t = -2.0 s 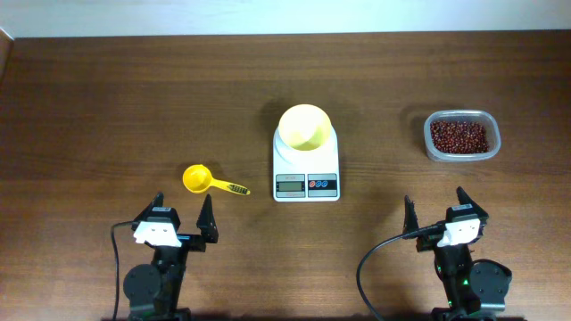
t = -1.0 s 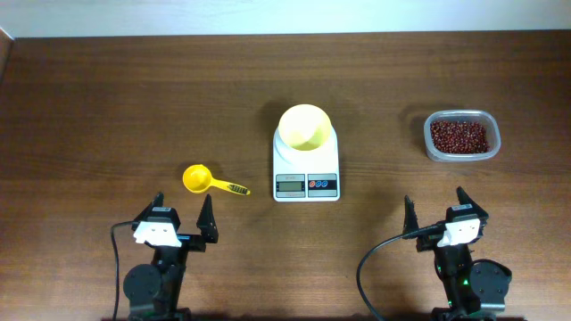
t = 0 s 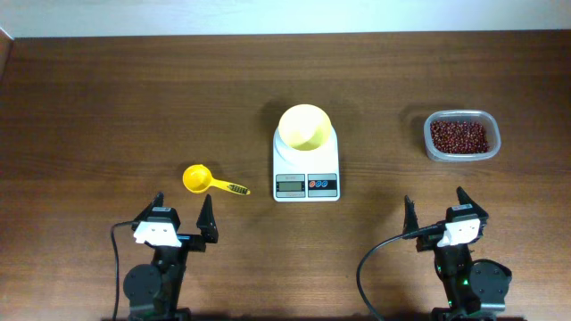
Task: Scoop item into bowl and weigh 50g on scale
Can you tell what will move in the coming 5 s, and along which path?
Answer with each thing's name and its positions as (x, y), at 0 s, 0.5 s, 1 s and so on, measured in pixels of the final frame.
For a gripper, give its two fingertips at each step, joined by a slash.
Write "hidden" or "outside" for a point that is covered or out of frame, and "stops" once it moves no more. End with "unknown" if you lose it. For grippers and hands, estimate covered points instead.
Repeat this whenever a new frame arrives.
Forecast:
yellow measuring scoop: (211, 181) (211, 181) (211, 181) (211, 181) (211, 181) (211, 181) (211, 181) (211, 181) (211, 172) (206, 150) (227, 132)
robot's left gripper: (162, 194)/(208, 196) (158, 194)/(204, 194) (142, 180)/(196, 185) (139, 164)/(193, 167) (145, 123)/(193, 120) (165, 116)/(208, 115) (157, 163)/(193, 136) (183, 192)/(194, 176) (192, 187)/(192, 187) (181, 157)/(181, 157) (199, 113)/(199, 113)

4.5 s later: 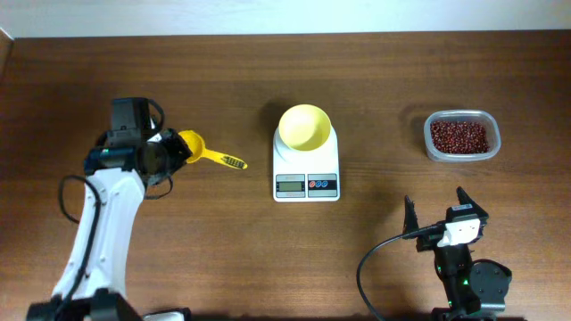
yellow measuring scoop: (206, 150) (227, 132) (248, 114) (269, 96) (302, 110) (268, 67) (251, 69) (258, 88) (266, 97) (274, 106) (291, 119)
robot's left gripper: (181, 157)/(181, 157) (199, 113)/(199, 113) (228, 91)/(228, 91) (243, 88)/(243, 88) (284, 107)/(284, 107) (249, 64)/(249, 64) (199, 52)/(199, 52) (247, 87)/(247, 87) (251, 99)/(251, 99) (252, 106)/(252, 106) (283, 128)/(283, 128)
robot's right gripper: (408, 196)/(457, 188) (408, 196)/(457, 188) (408, 196)/(457, 188) (408, 196)/(457, 188) (408, 196)/(457, 188) (408, 196)/(457, 188) (410, 190)/(417, 196) (414, 187)/(425, 195) (388, 132)/(401, 133) (350, 145)/(363, 141) (332, 154)/(342, 148)

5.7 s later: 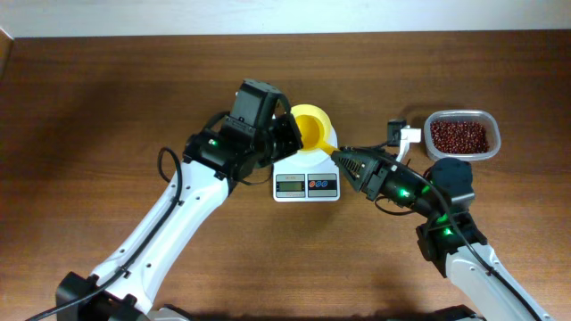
yellow measuring scoop: (324, 142) (331, 147) (332, 149) (331, 150) (329, 151) (330, 152) (329, 152) (329, 152) (339, 148) (350, 142) (381, 131)
robot's left gripper: (297, 137)/(297, 137) (308, 143)/(308, 143) (308, 146)/(308, 146) (304, 148)/(304, 148) (304, 148)/(304, 148) (305, 149)/(305, 149) (304, 150)/(304, 150) (304, 150)/(304, 150) (304, 150)/(304, 150) (272, 133)/(314, 120) (228, 130)/(271, 113)
robot's right gripper: (334, 153)/(340, 150) (334, 159)/(337, 157) (334, 158)/(337, 158) (334, 157)/(337, 156) (332, 161)/(334, 160) (333, 161)/(333, 161) (332, 162)/(333, 161) (332, 162)/(333, 162) (333, 161)/(333, 161) (341, 153)/(341, 153) (387, 146)/(387, 146)

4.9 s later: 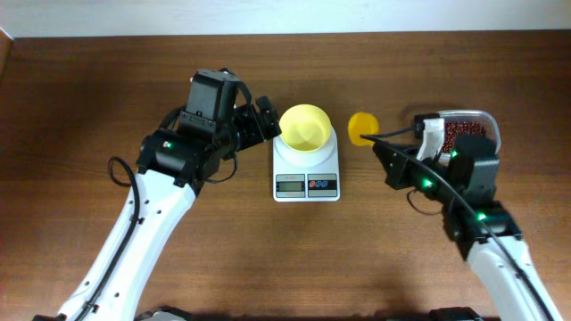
yellow measuring scoop: (373, 139) (401, 107) (402, 97) (427, 87) (429, 87) (428, 90) (428, 91) (428, 91) (429, 90) (434, 81) (431, 81)
robot's left gripper: (234, 131)/(276, 114) (260, 143)/(260, 143) (300, 173)/(300, 173) (315, 181)/(315, 181) (316, 177)/(316, 177) (314, 180)/(314, 180) (313, 182)/(313, 182) (313, 182)/(313, 182) (316, 171)/(316, 171) (319, 179)/(319, 179) (318, 186)/(318, 186)
robot's right gripper: (376, 146)/(377, 146) (406, 118)/(406, 118) (403, 107)/(403, 107) (427, 96)/(427, 96) (427, 97)/(427, 97) (426, 100)/(426, 100) (426, 100)/(426, 100) (426, 100)/(426, 100) (426, 100)/(426, 100) (434, 88)/(434, 88) (428, 88)/(428, 88)

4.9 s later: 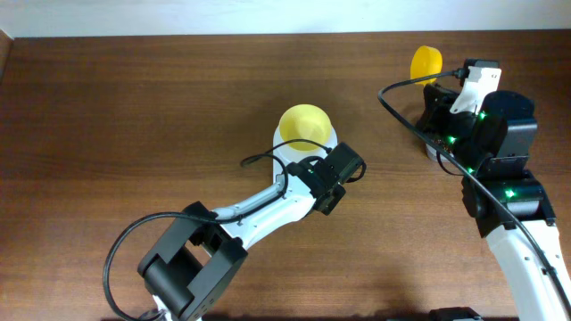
yellow measuring scoop: (431, 81) (431, 81) (431, 81) (431, 81) (431, 81) (431, 81) (428, 79) (416, 84) (411, 89) stops
robot's left gripper: (320, 187)/(320, 187) (313, 180)/(313, 180) (314, 181)/(314, 181) (314, 182)/(314, 182) (314, 182)/(314, 182) (323, 159)/(323, 159) (295, 130)/(296, 130) (323, 167)/(323, 167) (316, 182)/(316, 182) stops
robot's right gripper: (428, 88)/(428, 88) (428, 88)/(428, 88) (428, 88)/(428, 88) (428, 88)/(428, 88) (428, 88)/(428, 88) (428, 88)/(428, 88) (426, 82)/(426, 82) (411, 96)/(411, 96) stops

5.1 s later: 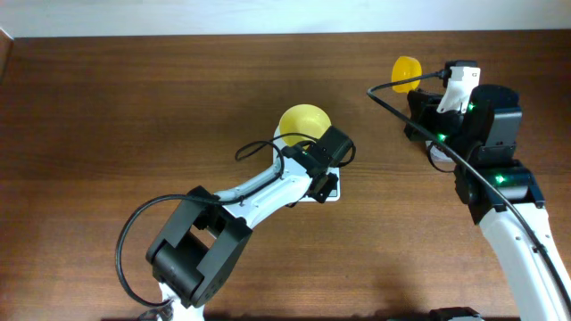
yellow measuring scoop: (412, 88) (412, 88) (412, 88) (412, 89) (412, 89) (413, 84) (408, 75) (394, 86) (392, 101) (393, 117) (394, 120)
robot's left gripper: (313, 181)/(313, 181) (318, 183)/(318, 183) (316, 182)/(316, 182) (314, 182)/(314, 182) (308, 186)/(308, 186) (245, 89)/(253, 91) (238, 102)/(249, 107) (232, 142)/(268, 173) (234, 153)/(258, 202) (218, 173)/(240, 214) (221, 167)/(242, 209)
robot's right gripper: (411, 94)/(411, 94) (411, 94)/(411, 94) (411, 94)/(411, 94) (411, 95)/(411, 95) (411, 95)/(411, 95) (411, 95)/(411, 95) (410, 76)/(410, 76) (393, 85)/(394, 85) (395, 120)/(396, 120) (396, 126)/(396, 126) (396, 126)/(396, 126)

